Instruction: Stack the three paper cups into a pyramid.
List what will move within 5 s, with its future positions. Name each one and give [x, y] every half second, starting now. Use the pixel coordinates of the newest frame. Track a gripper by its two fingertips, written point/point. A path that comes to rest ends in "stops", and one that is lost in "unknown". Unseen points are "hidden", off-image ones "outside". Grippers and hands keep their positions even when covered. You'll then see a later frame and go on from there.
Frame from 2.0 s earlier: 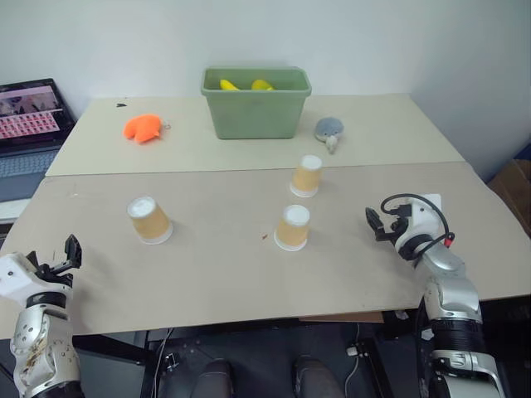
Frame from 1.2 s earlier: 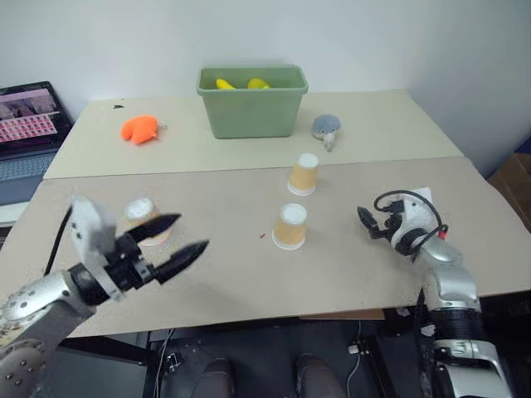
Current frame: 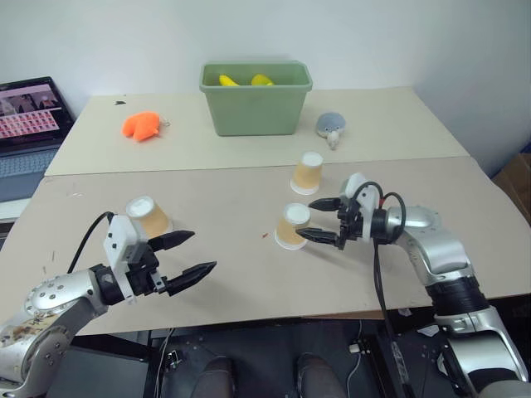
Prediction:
brown paper cup: [291, 226] [291, 226] [280, 211] [258, 206] [247, 211] [236, 216] [231, 217] stops
brown paper cup: [305, 174] [305, 174] [305, 174] [305, 174] [305, 174] [305, 174] [301, 173] [296, 172] [290, 172] [288, 172] [296, 151]
left gripper: [195, 233]/[217, 262] [193, 234]/[216, 264] [192, 235]/[215, 265] [192, 235]/[215, 266] [192, 236]/[215, 266] [192, 236]/[216, 266] [191, 231]/[215, 263] [190, 227]/[215, 258] stops
right gripper: [295, 231]/[308, 205] [286, 229]/[300, 202] [275, 212]/[288, 189] [267, 200]/[281, 174] [273, 196]/[289, 170] [280, 192]/[296, 165] [288, 184]/[313, 165] [283, 171]/[308, 156] [277, 160]/[303, 149] [278, 159]/[300, 149] [288, 140]/[312, 128]

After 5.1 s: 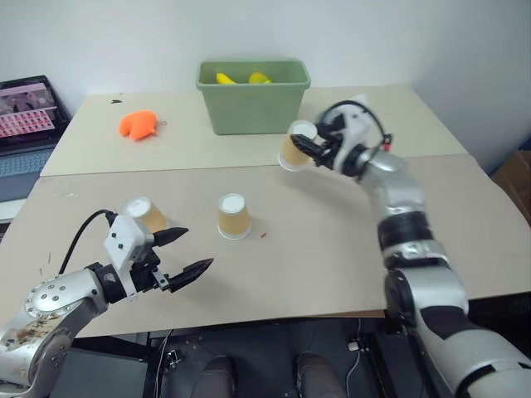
brown paper cup: [231, 217] [228, 217] [218, 216] [212, 216] stops
brown paper cup: [298, 146] [281, 214] [253, 219] [250, 214] [250, 213] [250, 212] [250, 212] [250, 212] [250, 212] [248, 213] [242, 216]
right gripper: [290, 136]/[315, 123] [277, 208]/[288, 188] [247, 216]/[257, 194] [243, 213]/[253, 190] [238, 214]/[251, 188] [252, 208]/[266, 183] [270, 208]/[286, 185] [274, 203]/[293, 183] [265, 202]/[284, 182] [260, 204]/[277, 183] [258, 204]/[276, 184]

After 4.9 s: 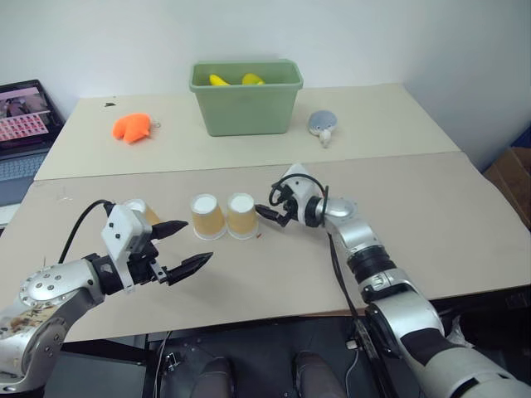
brown paper cup: [144, 221] [144, 221] [144, 221] [150, 219] [150, 219] [152, 215] [176, 189] [200, 163] [223, 152] [230, 170] [228, 178]
left gripper: [188, 222]/[213, 253] [188, 222]/[214, 251] [131, 223]/[176, 228] [103, 230]/[147, 233] [115, 213]/[154, 220] [137, 191]/[170, 201] [166, 161]/[193, 178] [195, 131]/[216, 155] [222, 119]/[238, 147] [234, 140]/[245, 168] [232, 149]/[243, 176]
right gripper: [253, 206]/[271, 186] [275, 198]/[294, 178] [295, 212]/[299, 177] [276, 220]/[281, 184] [278, 218]/[286, 184] [284, 215]/[294, 183] [287, 214]/[300, 185] [290, 212]/[307, 186] [293, 212]/[312, 188] stops

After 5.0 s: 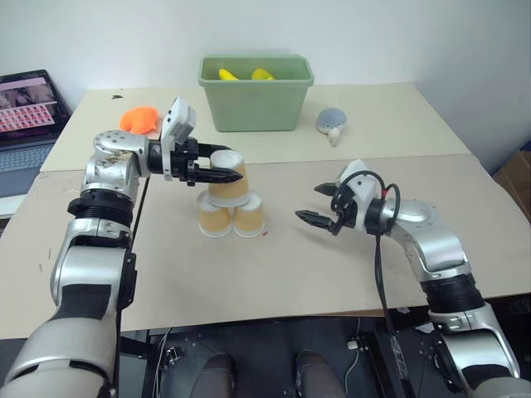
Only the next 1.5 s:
left gripper: [232, 149]/[243, 176] [236, 143]/[244, 171] [194, 69]/[215, 94] [63, 183]/[103, 172]
right gripper: [295, 212]/[314, 189] [295, 211]/[314, 188] [292, 210]/[311, 186] [346, 185]/[373, 170]

